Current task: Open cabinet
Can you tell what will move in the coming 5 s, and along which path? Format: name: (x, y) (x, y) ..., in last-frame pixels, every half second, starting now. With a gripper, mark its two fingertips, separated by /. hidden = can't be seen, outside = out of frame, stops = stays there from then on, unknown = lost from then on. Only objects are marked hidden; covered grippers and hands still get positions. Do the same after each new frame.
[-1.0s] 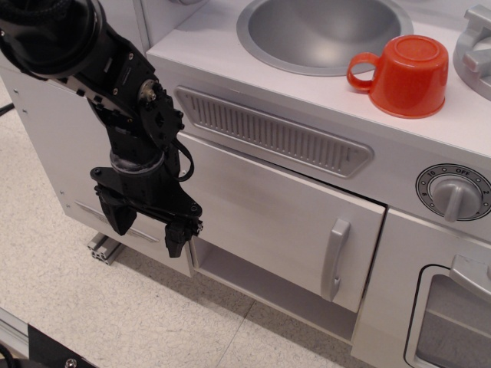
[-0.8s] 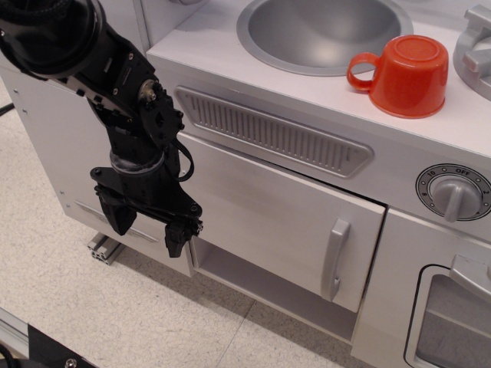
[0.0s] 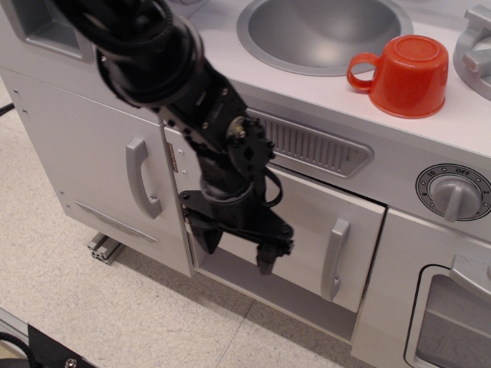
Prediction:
white cabinet door: (275, 222) (275, 222) (275, 222) (275, 222) (270, 228) (260, 237) (255, 242) (255, 242) (255, 242) (217, 256) (132, 268)
black gripper: (210, 253)/(265, 274) (259, 258)/(316, 280) (299, 259)/(355, 281) (315, 263)/(347, 277) (308, 274)/(330, 284) (243, 263)/(279, 283) (208, 230)/(263, 255) (254, 230)/(309, 255) (299, 230)/(355, 255) (252, 247)/(305, 272) (160, 255)/(207, 279)

